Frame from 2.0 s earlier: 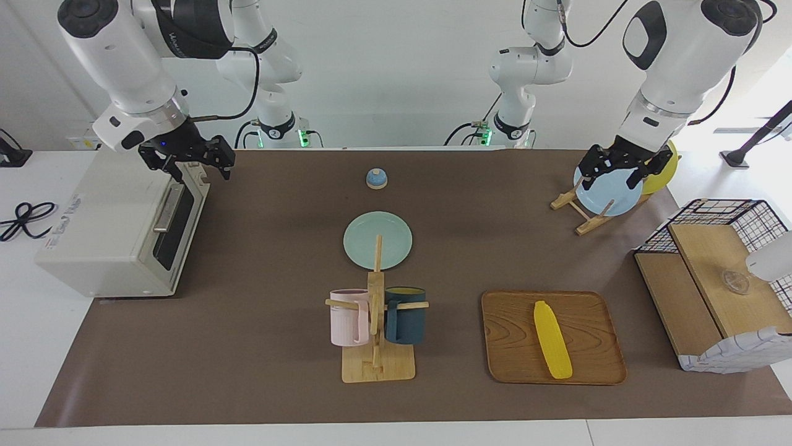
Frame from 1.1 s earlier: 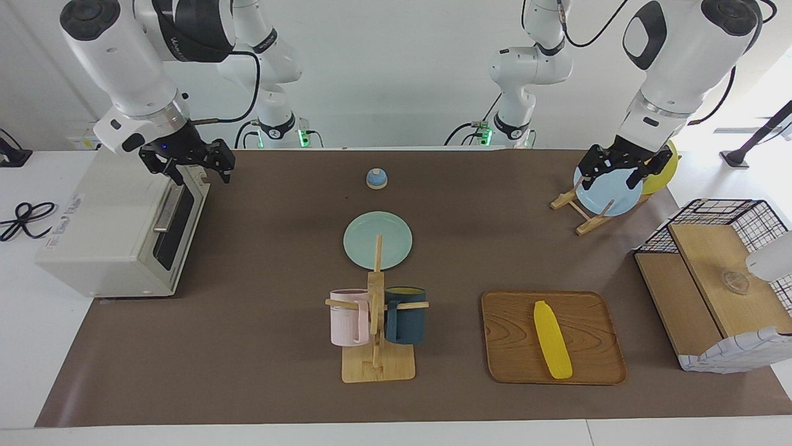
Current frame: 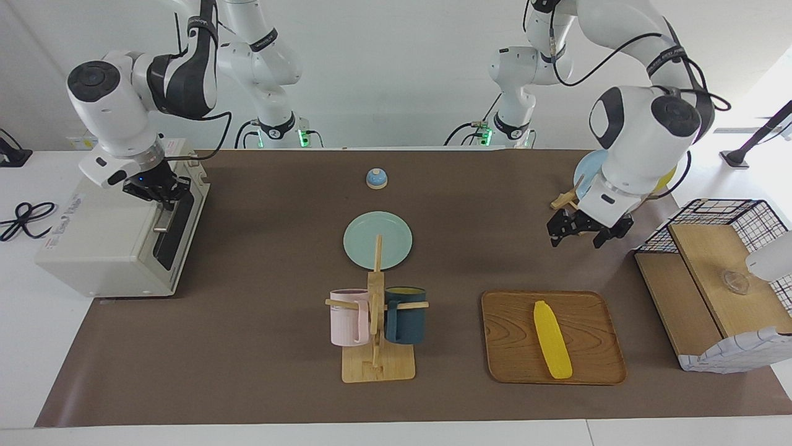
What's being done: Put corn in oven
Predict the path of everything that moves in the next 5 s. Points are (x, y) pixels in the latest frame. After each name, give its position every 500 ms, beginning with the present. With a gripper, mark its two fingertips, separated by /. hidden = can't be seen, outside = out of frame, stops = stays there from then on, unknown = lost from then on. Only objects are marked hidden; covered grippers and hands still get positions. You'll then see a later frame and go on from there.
yellow corn cob: (552, 339) (552, 339) (552, 339) (553, 339) (555, 338) (539, 313) (502, 258) (439, 231) (399, 224) (389, 234) (387, 238)
oven door with glass window: (179, 227) (179, 227) (179, 227) (181, 227) (179, 227) (179, 227) (179, 227) (179, 227) (183, 227) (195, 229) (206, 235)
robot's left gripper: (556, 248)/(595, 249) (543, 311)/(581, 313) (541, 331)/(579, 334) (538, 344)/(575, 348) (545, 349)/(567, 351) (549, 332)/(572, 334) (501, 269)/(524, 270) (421, 236)/(443, 238) (386, 230)/(406, 233) (377, 240)/(397, 243) (376, 245)/(395, 247)
robot's right gripper: (168, 207)/(169, 207) (169, 207)/(170, 207) (171, 207)/(171, 207) (199, 216)/(199, 216) (200, 216)/(200, 216) (179, 208)/(179, 208) (168, 206)/(168, 206) (168, 206)/(168, 206) (182, 208)/(182, 208) (214, 217)/(215, 217) (237, 231)/(237, 231)

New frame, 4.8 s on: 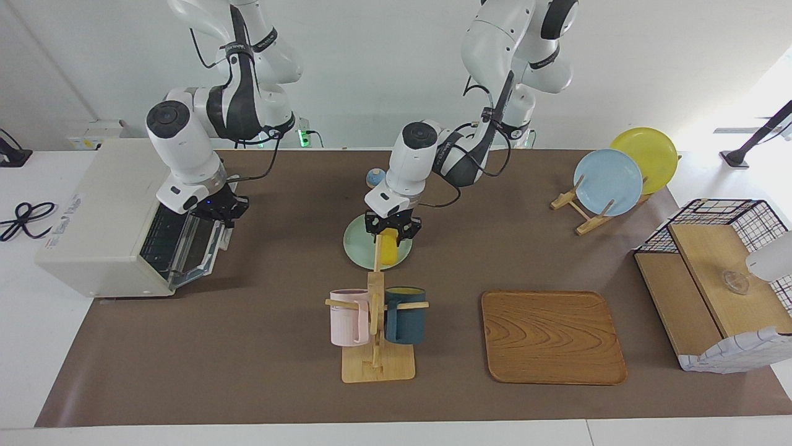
yellow corn cob: (387, 237) (387, 239) (383, 239) (382, 239) (382, 239) (382, 239) (382, 239) (379, 238) (362, 233) (317, 221) (249, 214)
pale green plate: (377, 240) (377, 240) (377, 240) (377, 240) (377, 240) (377, 240) (377, 240) (376, 240) (364, 235) (323, 222) (254, 215)
oven door with glass window: (202, 232) (213, 241) stops
robot's left gripper: (376, 243)/(395, 246) (374, 244)/(399, 248) (393, 243)/(427, 246) (463, 223)/(500, 225) (533, 202)/(574, 206) (584, 187)/(626, 191) (594, 181)/(637, 185) (595, 174)/(638, 178) stops
robot's right gripper: (229, 225)/(230, 225) (248, 240)/(248, 240) (250, 242)/(250, 242) (269, 241)/(270, 241) (354, 215)/(364, 215) (405, 223)/(421, 222) (405, 239)/(420, 237) (407, 238)/(411, 238) (398, 232)/(399, 232) (359, 214)/(360, 214) (294, 211)/(294, 211)

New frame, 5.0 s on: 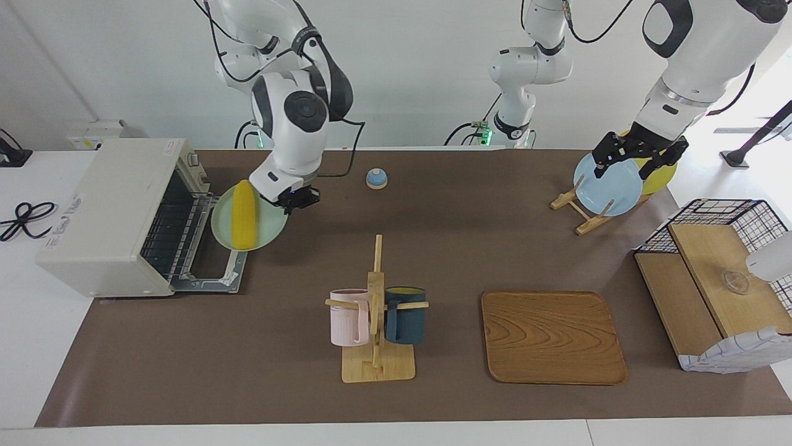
yellow corn cob: (244, 214) (186, 232) (171, 232) (163, 231) (169, 229) (174, 228) (174, 228) (174, 228) (174, 228) (173, 227) (161, 225)
pale green plate: (249, 216) (192, 233) (180, 233) (173, 232) (175, 230) (177, 229) (177, 229) (177, 229) (177, 229) (176, 229) (165, 227)
robot's right gripper: (288, 212)/(289, 212) (229, 227)/(230, 227) (209, 230)/(210, 230) (207, 229)/(208, 229) (207, 227)/(211, 228) (209, 226)/(217, 227) (247, 220)/(247, 220) (268, 226)/(268, 226) (262, 224)/(262, 224) (258, 223)/(258, 223) (239, 212)/(240, 212)

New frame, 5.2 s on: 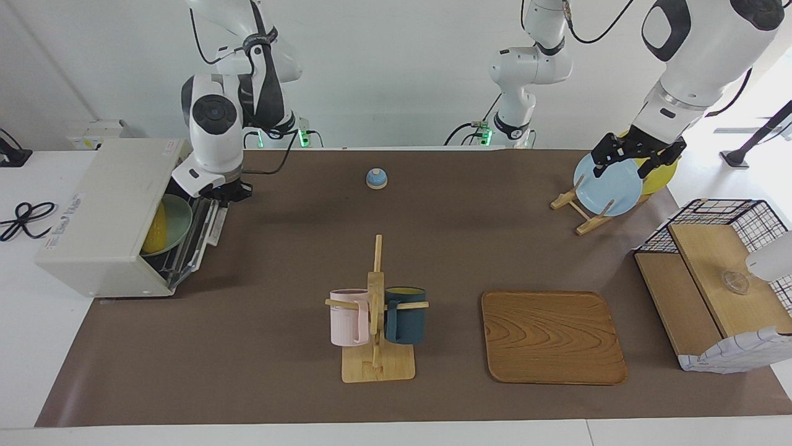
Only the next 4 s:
oven door with glass window: (198, 230) (181, 227) stops
robot's right gripper: (224, 205)/(224, 205) (166, 194)/(167, 195) (175, 190)/(176, 190) (202, 180)/(202, 180) (206, 182)/(217, 180) (192, 174)/(237, 170) (187, 170)/(233, 167) (181, 167)/(226, 166) (175, 167)/(220, 166)

